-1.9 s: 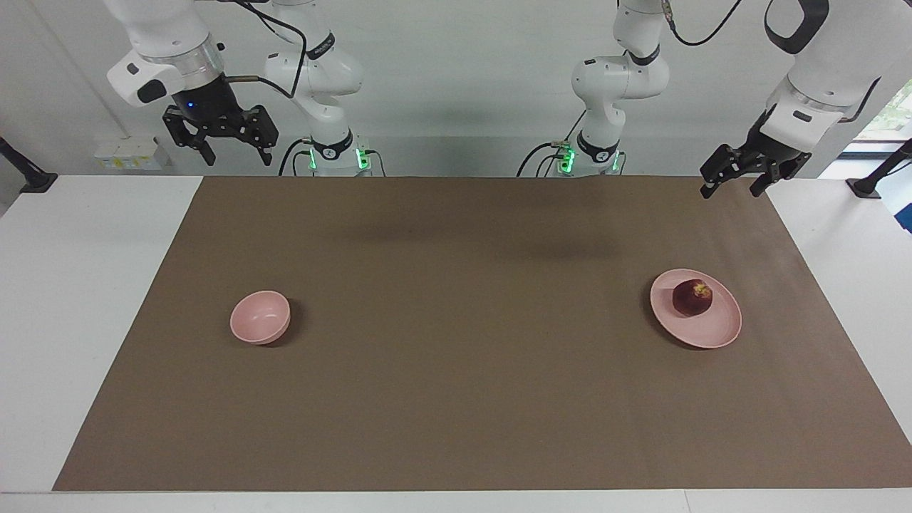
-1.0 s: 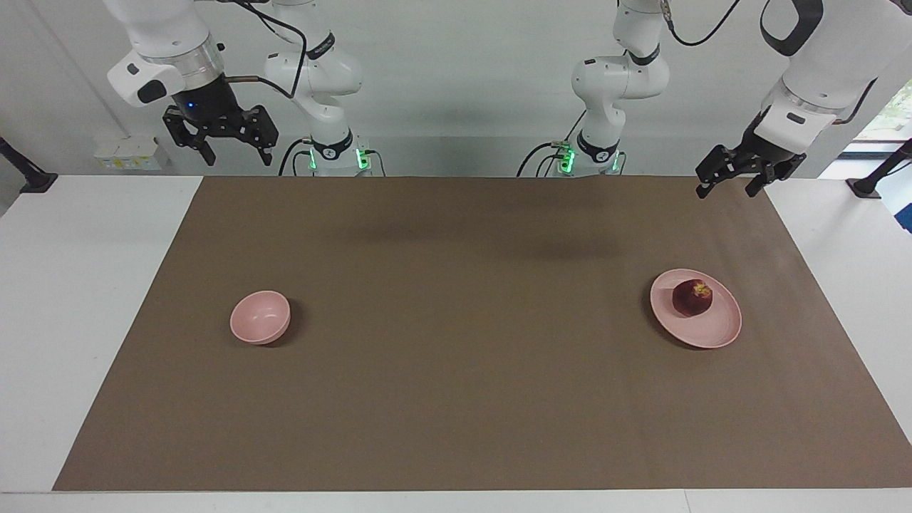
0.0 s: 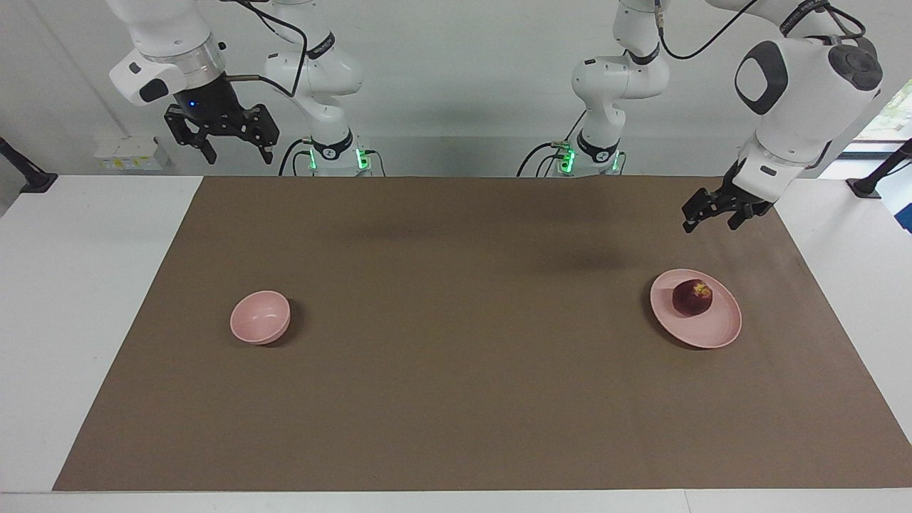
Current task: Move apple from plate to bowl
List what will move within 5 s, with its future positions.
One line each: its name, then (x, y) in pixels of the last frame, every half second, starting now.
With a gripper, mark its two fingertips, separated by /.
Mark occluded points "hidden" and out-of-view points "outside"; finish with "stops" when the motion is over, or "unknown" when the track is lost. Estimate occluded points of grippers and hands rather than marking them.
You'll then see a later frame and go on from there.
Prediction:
red apple: (693, 296) (693, 296) (693, 296) (693, 296) (698, 294) (703, 292) (708, 287) (710, 248) (654, 228) (565, 200) (525, 191)
robot's left gripper: (688, 231)/(730, 227) (684, 263)/(723, 259) (682, 309)/(719, 305) (673, 308)/(710, 305) (676, 301)/(705, 301) (685, 296)/(713, 296) (687, 287)/(719, 290) (687, 246)/(723, 251) (630, 223)/(659, 232) (546, 194)/(567, 197) (508, 192)/(525, 187)
robot's right gripper: (215, 159)/(268, 160) (216, 160)/(268, 160) (216, 160)/(268, 160) (216, 160)/(268, 160) (216, 160)/(268, 160) (216, 160)/(268, 160) (221, 160)/(274, 159) (268, 185)/(314, 174) (316, 210)/(354, 192) (374, 208)/(403, 181) (400, 186)/(421, 155)

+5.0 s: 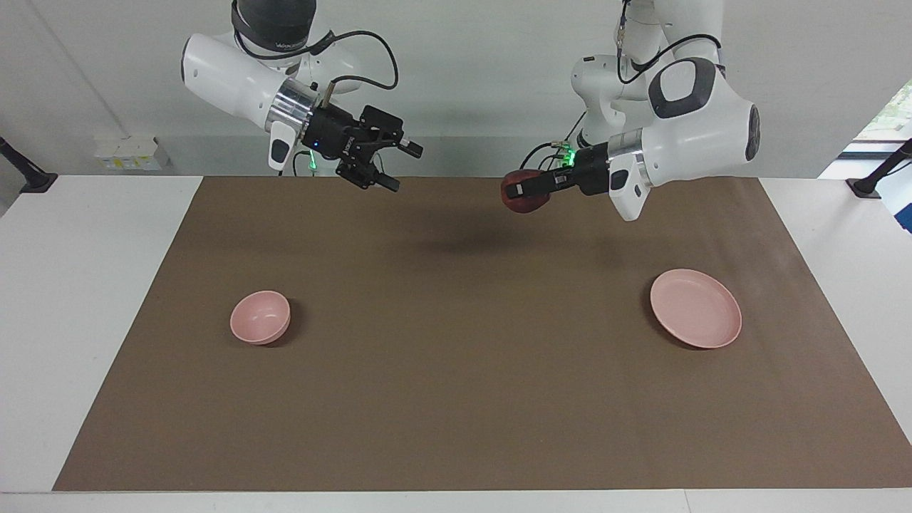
red apple: (524, 191) (475, 184) (462, 173) (449, 174) (426, 162) (423, 161) (422, 164) (399, 181) (342, 219) (297, 267) (260, 301)
robot's left gripper: (507, 192)/(524, 187) (459, 190)/(472, 179) (447, 176)/(457, 160) (436, 183)/(443, 162) (413, 167)/(422, 147) (410, 165)/(420, 145) (421, 173)/(432, 148) (468, 178)/(493, 162) (540, 176)/(571, 168) (590, 177)/(631, 176) (639, 193)/(689, 198)
robot's right gripper: (400, 186)/(421, 155) (421, 180)/(442, 147) (420, 181)/(441, 148) (420, 180)/(441, 148) (420, 181)/(441, 148) (422, 181)/(441, 153) (424, 180)/(441, 154) (397, 199)/(421, 180) (327, 229)/(360, 221) (279, 275)/(318, 271) (235, 313)/(276, 310)

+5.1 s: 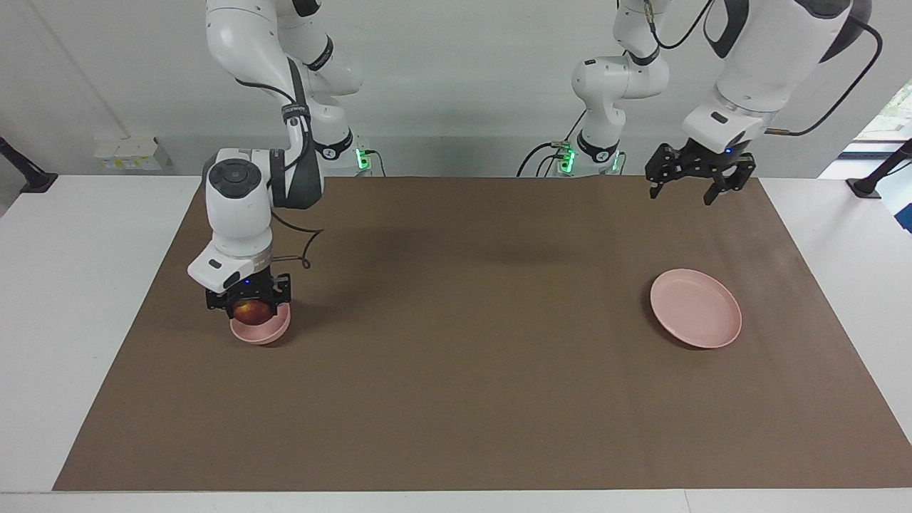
robot's left gripper: (652, 195)/(703, 201) (696, 199)/(747, 203) (713, 197)/(763, 201) stops
robot's right gripper: (233, 316)/(273, 313) (233, 321)/(272, 318) (237, 325)/(275, 321) (238, 325)/(277, 321) (236, 323)/(282, 319) (231, 272)/(279, 271) (251, 218)/(299, 219) (277, 202)/(326, 204) (221, 147)/(274, 148) (224, 152)/(277, 149) (211, 159)/(264, 154)

